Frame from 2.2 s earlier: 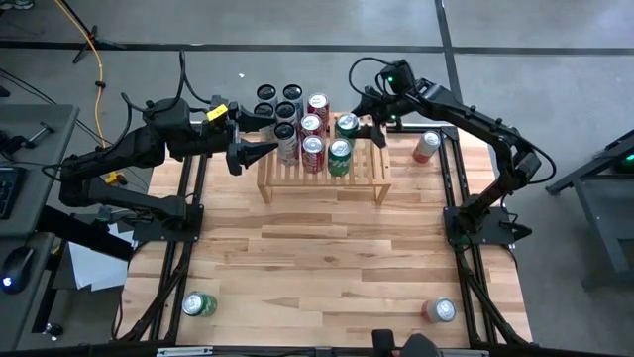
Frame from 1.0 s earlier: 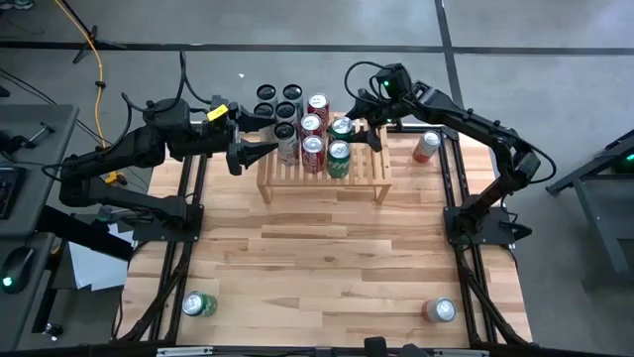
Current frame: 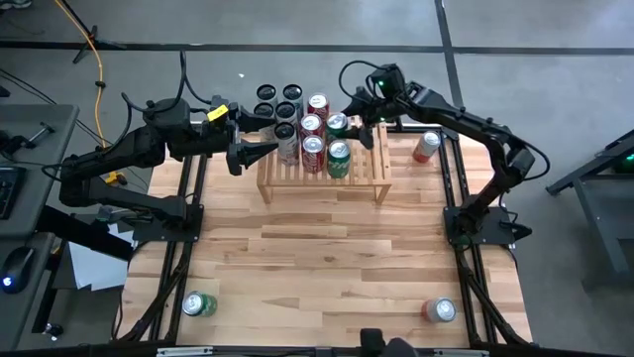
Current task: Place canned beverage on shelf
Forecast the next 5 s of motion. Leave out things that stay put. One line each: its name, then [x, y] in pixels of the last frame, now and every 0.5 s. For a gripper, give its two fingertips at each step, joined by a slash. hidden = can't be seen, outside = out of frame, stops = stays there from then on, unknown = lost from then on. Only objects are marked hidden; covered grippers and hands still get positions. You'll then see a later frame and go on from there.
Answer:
robot's left gripper: [276, 122]/[279, 144] [275, 122]/[279, 145] [275, 122]/[279, 145] [275, 122]/[279, 145] [275, 122]/[279, 145] [269, 118]/[272, 143] [269, 122]/[272, 149] [257, 138]/[258, 160] [228, 241]/[240, 261] [186, 286]/[193, 315] [191, 286]/[195, 316]
robot's right gripper: [338, 137]/[338, 121] [338, 135]/[339, 119] [342, 135]/[342, 119] [340, 138]/[340, 121] [341, 140]/[341, 118] [362, 122]/[368, 99] [387, 117]/[396, 100] [392, 121]/[400, 104] [393, 125]/[401, 107] [390, 132]/[397, 113] [384, 134]/[392, 117]

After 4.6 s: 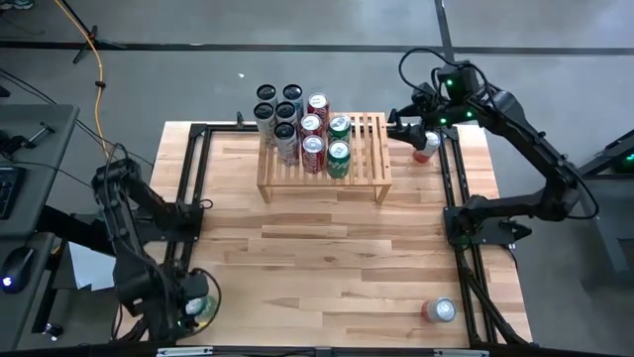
green soda can: [200, 304] [200, 304] [200, 304] [230, 264] [285, 186] [305, 199] [315, 200] [323, 199] [325, 187] [328, 175] [330, 163]
robot's left gripper: [184, 287]/[190, 317] [191, 287]/[196, 316] [192, 292]/[196, 313] [217, 252]/[220, 272] [271, 172]/[272, 195] [301, 185]/[294, 207] [313, 182]/[303, 204] [317, 182]/[308, 204] [303, 174]/[296, 205] [299, 169]/[303, 193] [322, 155]/[328, 177]
robot's right gripper: [388, 134]/[396, 115] [384, 134]/[392, 117] [384, 134]/[392, 117] [376, 135]/[376, 120] [352, 168]/[349, 142] [333, 204]/[331, 177] [318, 213]/[316, 186] [319, 215]/[316, 194] [336, 214]/[333, 195] [352, 206]/[353, 189] [324, 178]/[327, 162]

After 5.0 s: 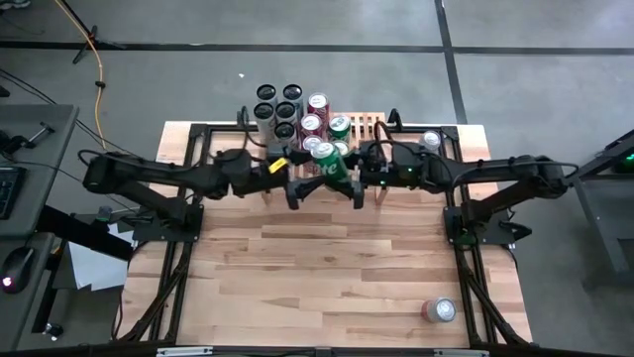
green soda can: [330, 163] [324, 161] [322, 160] [308, 150] [316, 169] [324, 176] [330, 181] [334, 182] [350, 162] [361, 125] [359, 105]
robot's left gripper: [322, 155]/[328, 177] [332, 154]/[338, 176] [329, 153]/[334, 171] [313, 140]/[321, 158] [313, 160]/[321, 179] [325, 170]/[328, 192] [327, 169]/[331, 191] [327, 171]/[331, 197] [298, 150]/[304, 180] [257, 120]/[265, 141] [256, 122]/[263, 140]
robot's right gripper: [324, 178]/[327, 162] [316, 176]/[319, 159] [317, 175]/[320, 157] [334, 171]/[336, 149] [335, 163]/[343, 143] [327, 186]/[330, 160] [321, 190]/[324, 165] [322, 188]/[325, 168] [367, 180]/[371, 158] [382, 124]/[394, 107] [349, 100]/[361, 90]

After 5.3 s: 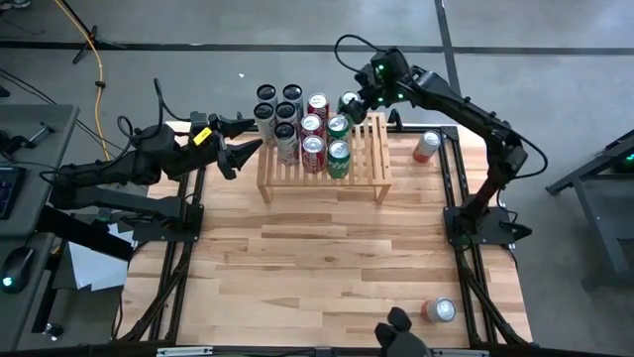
robot's right gripper: [342, 107]/[352, 97] [337, 107]/[348, 99] [333, 110]/[346, 100] [334, 108]/[346, 97] [348, 102]/[359, 86] [401, 139]/[418, 123] [419, 131]/[441, 133] [426, 130]/[447, 136] [421, 132]/[441, 140] [420, 139]/[438, 142] [421, 134]/[439, 134]

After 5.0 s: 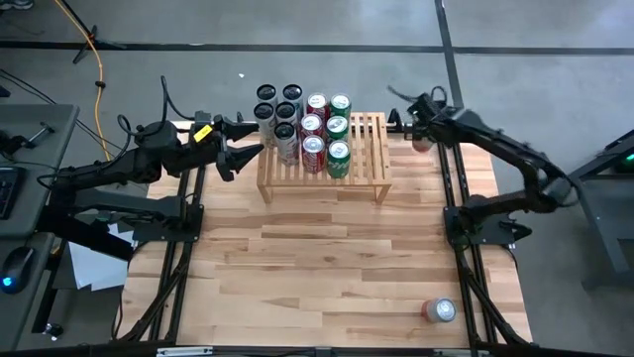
silver and red can: [425, 137] [400, 113] [382, 120] [364, 127] stops
robot's right gripper: [421, 131]/[440, 132] [398, 109]/[414, 98] [360, 117]/[372, 101] [355, 124]/[365, 108] [356, 127]/[366, 111] [355, 128]/[365, 112] [353, 128]/[363, 112] [354, 129]/[363, 113] [354, 129]/[364, 113] stops

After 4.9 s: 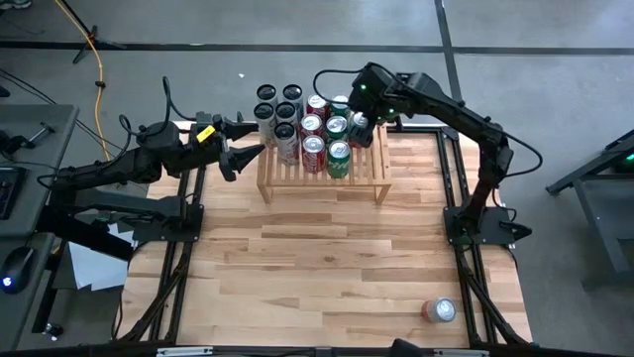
silver and red can: [439, 310] [439, 310] [439, 310] [439, 310] [439, 310] [439, 310] hidden hidden hidden hidden [419, 296]
robot's left gripper: [259, 126]/[265, 145] [259, 126]/[265, 145] [260, 127]/[265, 147] [262, 140]/[268, 168] [262, 140]/[268, 167] stops
robot's right gripper: [353, 133]/[365, 111] [365, 120]/[380, 98] [381, 120]/[395, 98] [383, 127]/[394, 105] [387, 170]/[396, 151] [412, 260]/[422, 236] [432, 307]/[456, 293] [436, 311]/[464, 305] [430, 315]/[458, 309] [429, 313]/[453, 308] [418, 300]/[434, 289]

